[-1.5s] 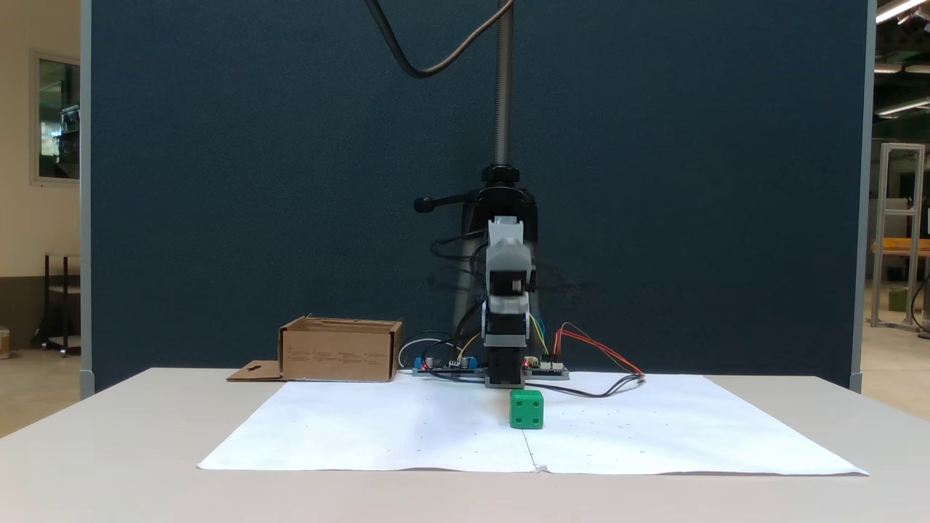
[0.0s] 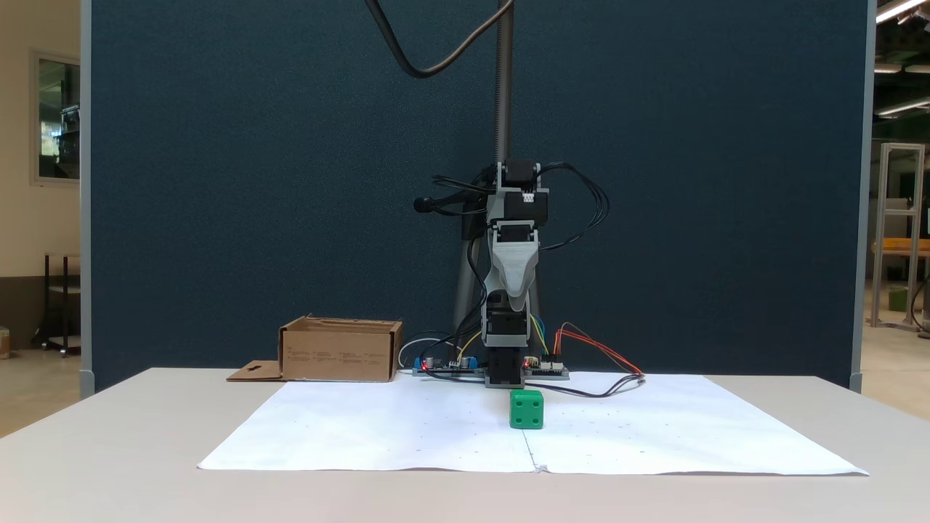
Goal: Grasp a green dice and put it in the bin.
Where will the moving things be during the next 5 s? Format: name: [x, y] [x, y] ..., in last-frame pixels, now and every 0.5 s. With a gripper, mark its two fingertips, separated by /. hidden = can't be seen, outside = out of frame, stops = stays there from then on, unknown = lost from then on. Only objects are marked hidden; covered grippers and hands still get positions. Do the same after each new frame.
green dice: [526, 410] [526, 410] [526, 410] [526, 410] [526, 410] [526, 410] [526, 410] [526, 410] [521, 397] [517, 385] [500, 367]
robot gripper: [513, 296]/[517, 309] [515, 320]/[518, 328] [517, 343]/[520, 346] [517, 375]/[520, 372] [523, 397]/[525, 394] [522, 410]/[523, 405] [523, 418]/[523, 414] [522, 426]/[523, 420] [517, 414]/[519, 409] [513, 403]/[515, 398] [495, 385]/[499, 381]

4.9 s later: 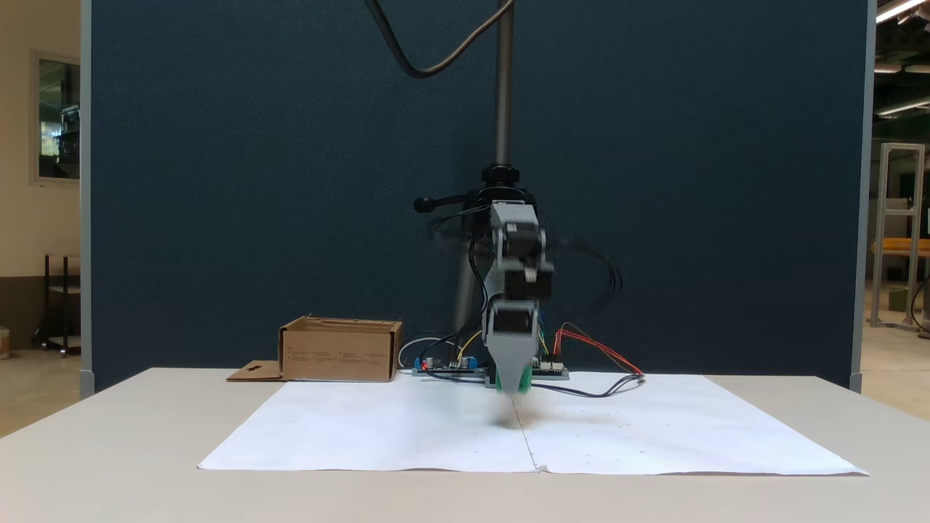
green dice: [513, 375] [447, 335] [381, 294] [342, 275] [344, 288] [350, 306] hidden hidden hidden hidden hidden
robot gripper: [510, 394]/[511, 389] [436, 348]/[449, 349] [361, 303]/[387, 309] [318, 282]/[352, 290] [322, 298]/[357, 302] [328, 312]/[366, 314] [321, 310]/[368, 315] [316, 265]/[358, 288] [349, 238]/[384, 271] [448, 241]/[464, 281] [515, 278]/[515, 322]

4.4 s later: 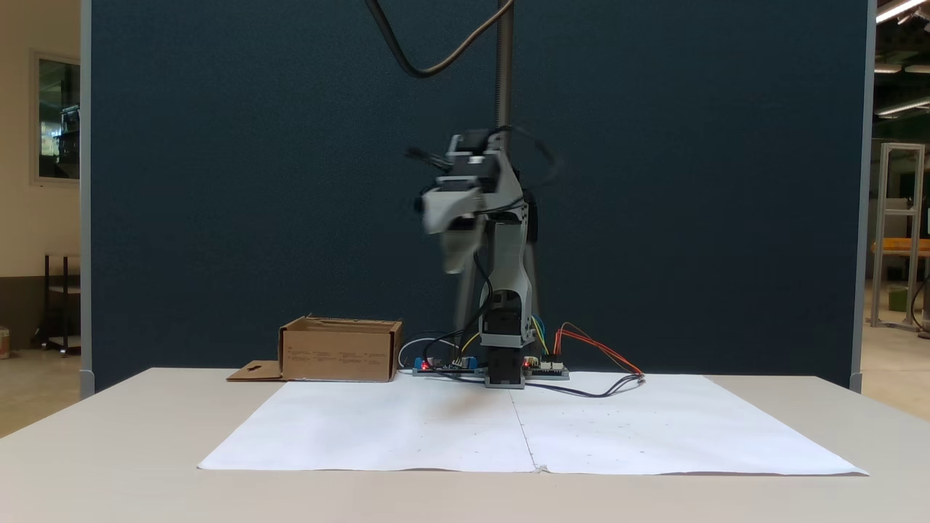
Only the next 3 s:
robot gripper: [432, 232]/[450, 272] [516, 278]/[516, 320] [513, 281]/[511, 332] [512, 284]/[509, 338] [510, 314]/[507, 375] [511, 291]/[509, 351] [511, 253]/[511, 310]

